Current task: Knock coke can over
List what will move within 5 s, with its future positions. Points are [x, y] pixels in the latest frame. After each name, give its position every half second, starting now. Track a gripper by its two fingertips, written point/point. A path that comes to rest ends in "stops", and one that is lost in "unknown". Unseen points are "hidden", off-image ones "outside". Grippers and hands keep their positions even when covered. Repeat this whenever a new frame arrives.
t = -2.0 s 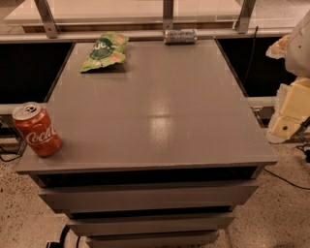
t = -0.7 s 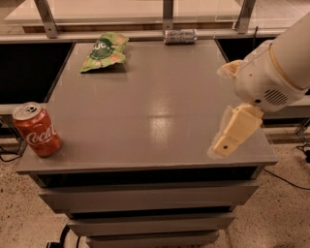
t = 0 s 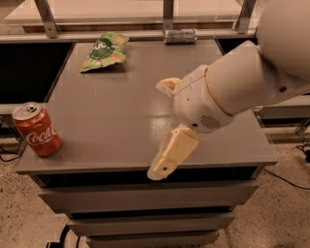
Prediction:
robot gripper: [153, 177]/[158, 86] [151, 178]/[154, 85] [134, 166]/[143, 81] [110, 154]/[124, 76] [83, 152]/[100, 77] [56, 150]/[76, 79] [33, 154]/[53, 83] [24, 159]/[43, 89] [20, 164]/[38, 95] [19, 155]/[35, 104] [24, 142]/[36, 109]

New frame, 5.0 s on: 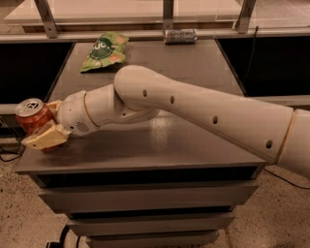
red Coca-Cola can: [39, 125] [49, 112] [62, 102] [76, 92] [90, 83] [114, 83] [141, 81] [148, 79] [155, 77] [160, 78] [159, 83]
robot gripper: [24, 142]/[36, 109] [34, 128]/[46, 97] [48, 117]/[59, 87] [65, 108]/[74, 78] [81, 100]/[88, 69] [107, 100]/[112, 71] [135, 97]/[138, 71] [144, 95]/[146, 71] [153, 94]/[154, 70] [159, 96]/[159, 73] [160, 102]/[159, 76]

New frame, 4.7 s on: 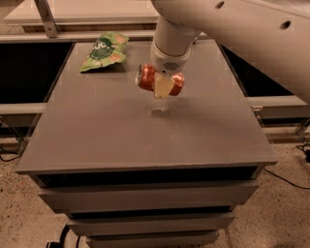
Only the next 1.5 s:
red Coca-Cola can: [160, 80] [159, 84] [157, 88] [149, 99]
robot gripper: [159, 98]/[159, 75] [160, 104]/[159, 77] [160, 111]/[159, 76] [164, 123]/[161, 74]

